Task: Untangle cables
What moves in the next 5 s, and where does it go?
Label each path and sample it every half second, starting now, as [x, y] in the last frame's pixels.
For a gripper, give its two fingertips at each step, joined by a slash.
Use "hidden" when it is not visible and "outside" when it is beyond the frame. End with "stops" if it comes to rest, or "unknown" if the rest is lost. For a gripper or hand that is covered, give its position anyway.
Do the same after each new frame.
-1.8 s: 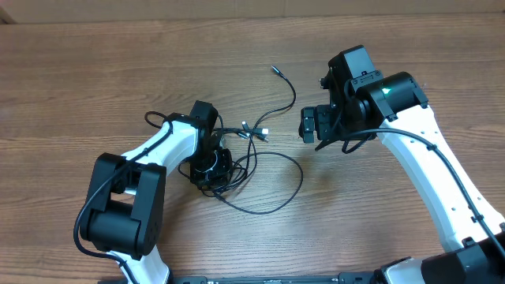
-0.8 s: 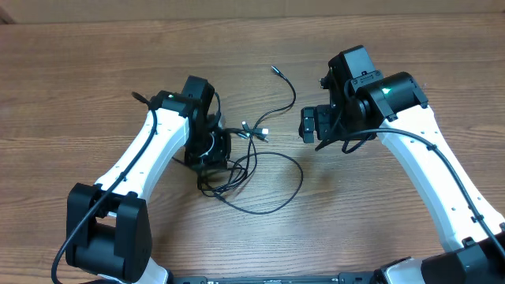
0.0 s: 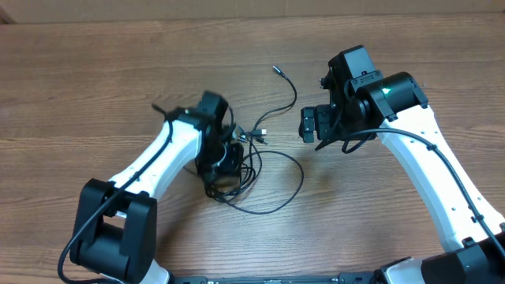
tangled black cables: [250, 164] [250, 164] [250, 165] [250, 162] [249, 159] [248, 156] stops
robot's left gripper: [239, 173]/[239, 173] [235, 171]/[241, 170] [241, 182]/[247, 181] [235, 183]/[235, 183] [236, 180]/[237, 180] [241, 161]/[241, 161] [243, 156]/[243, 156] stops
robot's right gripper: [302, 133]/[342, 131] [302, 133]/[342, 131] [302, 133]/[342, 131] [302, 133]/[342, 131] [302, 133]/[342, 131] [302, 133]/[342, 131] [302, 133]/[342, 131] [302, 133]/[342, 131] [305, 134]/[344, 130] [299, 127]/[338, 123] [270, 108]/[303, 115]

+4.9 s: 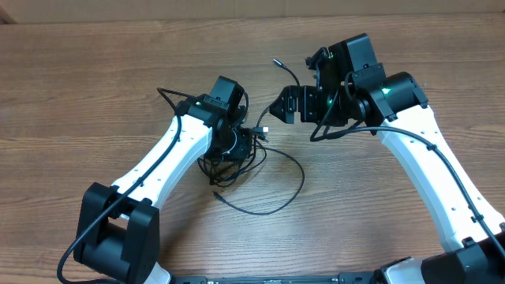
robot's left gripper: [242, 156]/[243, 156] [242, 156]/[243, 156] [240, 156]/[240, 156] [238, 147]/[238, 147] [238, 145]/[238, 145] [238, 145]/[239, 145] [237, 145]/[239, 145] [234, 142]/[235, 142] [226, 135]/[231, 134] [220, 169]/[226, 168] [217, 177]/[227, 178]
robot's right gripper: [272, 110]/[306, 114] [269, 116]/[302, 127] [255, 133]/[288, 142] [255, 125]/[289, 134] [255, 123]/[289, 132] [261, 144]/[293, 155] [262, 148]/[293, 160] [265, 152]/[296, 164] [270, 149]/[297, 167] [275, 165]/[284, 171] [269, 167]/[281, 174]

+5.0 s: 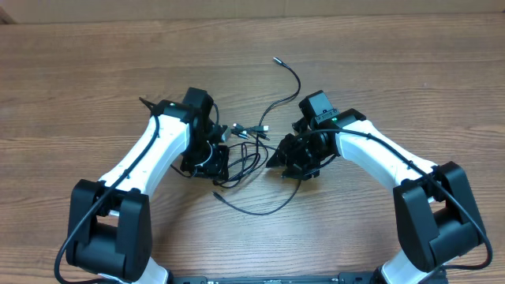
robot's left gripper: [217, 177]/[227, 178] [211, 174]/[221, 176] [227, 171]/[237, 177] [231, 177]/[236, 181] [232, 177]/[236, 181] [231, 177]/[236, 184] [229, 175]/[234, 185] [229, 178]/[233, 184] [228, 176]/[234, 186] [227, 174]/[235, 185] [224, 173]/[233, 183]

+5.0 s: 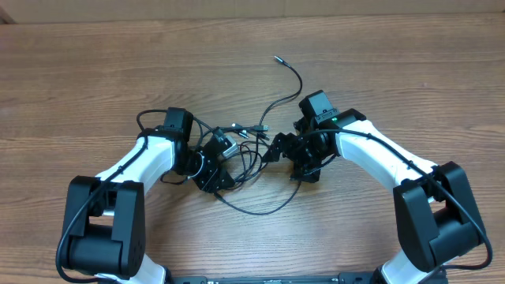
tangled black cables: [249, 154] [249, 149] [250, 143] [251, 136] [251, 130] [251, 129] [250, 130] [251, 132] [252, 134] stops
robot's left gripper: [224, 173]/[233, 183] [224, 166]/[231, 175] [221, 155]/[229, 162] [223, 150]/[225, 151] [229, 132]/[229, 132] [229, 130]/[230, 130] [234, 132]/[234, 132] [238, 131]/[239, 131] [234, 132]/[239, 131] [229, 136]/[240, 136] [239, 139]/[252, 146]
robot's right gripper: [264, 162]/[289, 176] [262, 163]/[288, 177] [245, 177]/[276, 187] [247, 170]/[273, 181] [246, 162]/[266, 171] [239, 153]/[249, 157] [239, 148]/[248, 152] [245, 148]/[253, 152] [255, 149]/[255, 149] [251, 151]/[251, 151] [258, 153]/[258, 153]

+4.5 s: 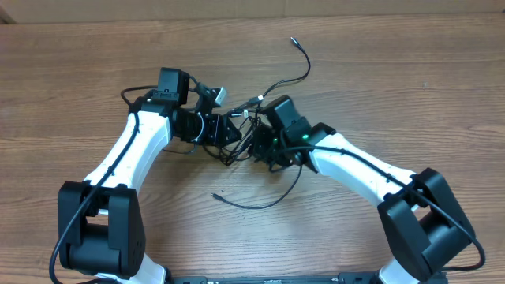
tangled black cables: [252, 134] [254, 135] [256, 137] [256, 137] [255, 138] [253, 146] [255, 152] [260, 154] [260, 154] stops
robot's left gripper: [229, 136]/[240, 136] [239, 139]/[252, 146] [244, 141]/[259, 152] [245, 144]/[261, 153] [243, 139]/[248, 141] [210, 136]/[215, 137] [178, 138]/[186, 136] [216, 145]/[234, 146] [235, 152]/[250, 155] [235, 162]/[250, 165] [230, 167]/[242, 169]
robot's right gripper: [251, 151]/[251, 151] [258, 153]/[258, 153] [263, 152]/[263, 152] [265, 152]/[265, 152] [270, 156]/[270, 156] [295, 167]/[295, 167] [325, 166]/[326, 166] [310, 164]/[310, 164] [309, 164]/[309, 165] [297, 163]/[300, 165] [278, 162]/[303, 175]

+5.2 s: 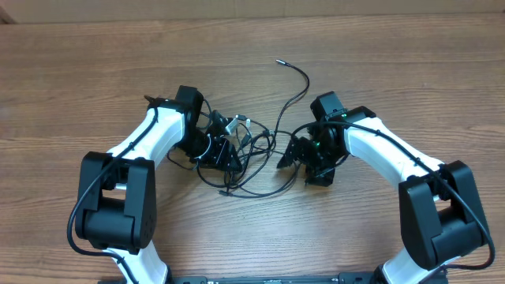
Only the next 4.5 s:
tangled black cables: [255, 153] [253, 153] [252, 153] [250, 152] [249, 151] [249, 150] [247, 147] [248, 147] [249, 134] [247, 129]
robot's left gripper: [230, 167]/[240, 168] [230, 165]/[241, 166] [230, 165]/[241, 166] [228, 164]/[237, 166] [230, 161]/[232, 161] [231, 154]/[232, 154] [222, 149]/[223, 149] [222, 149]/[222, 149] [230, 129]/[230, 129] [227, 118]/[227, 118]
robot's right gripper: [279, 168]/[304, 182] [263, 188]/[279, 199] [251, 180]/[261, 190] [259, 187]/[259, 187] [261, 175]/[261, 175] [236, 158]/[236, 158] [260, 140]/[260, 140] [273, 156]/[273, 156] [283, 156]/[283, 156] [276, 149]/[277, 149]

